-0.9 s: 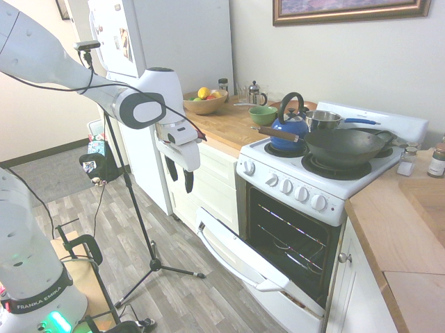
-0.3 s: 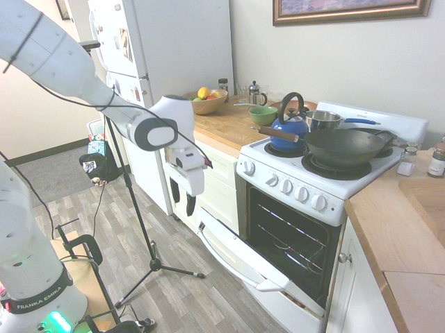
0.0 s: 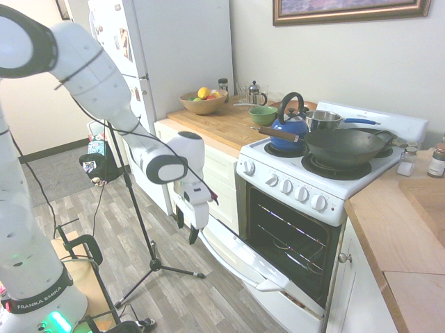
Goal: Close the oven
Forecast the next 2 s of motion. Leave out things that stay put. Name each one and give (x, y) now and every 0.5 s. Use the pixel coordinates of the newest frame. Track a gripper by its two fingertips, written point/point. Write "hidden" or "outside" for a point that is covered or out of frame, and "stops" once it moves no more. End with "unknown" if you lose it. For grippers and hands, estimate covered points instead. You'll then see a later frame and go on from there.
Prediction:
white oven door: (256, 262) (256, 262) (256, 262) (264, 257) (274, 251)
gripper: (192, 240)/(182, 226) (199, 264)/(189, 249) (213, 267)/(201, 253) (219, 250)/(205, 239) (227, 238)/(213, 229)

